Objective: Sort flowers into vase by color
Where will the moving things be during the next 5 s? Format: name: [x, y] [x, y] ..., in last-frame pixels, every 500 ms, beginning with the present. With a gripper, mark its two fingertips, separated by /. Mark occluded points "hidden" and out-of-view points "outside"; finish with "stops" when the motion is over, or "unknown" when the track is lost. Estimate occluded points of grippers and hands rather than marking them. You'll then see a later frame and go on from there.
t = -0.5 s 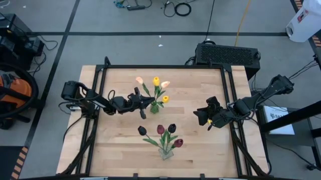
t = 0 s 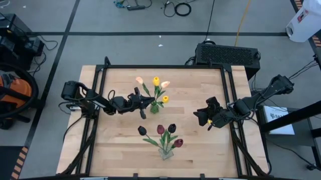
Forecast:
robot's left gripper: [155, 98]/[155, 99] [155, 99]/[155, 100] [155, 99]/[155, 100] [156, 101]/[156, 102] [155, 100]/[156, 105] [153, 99]/[153, 104] [144, 105]/[143, 110] [134, 104]/[133, 109] [128, 105]/[127, 110] [124, 107]/[123, 111] [126, 104]/[125, 109]

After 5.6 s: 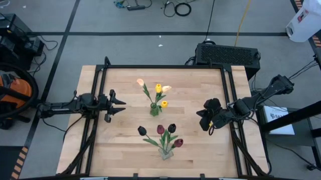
robot's right gripper: [197, 113]/[197, 113] [196, 110]/[196, 110] [191, 110]/[191, 110] [195, 105]/[195, 105] [201, 101]/[201, 101] [204, 101]/[204, 101] [201, 105]/[201, 105] stops

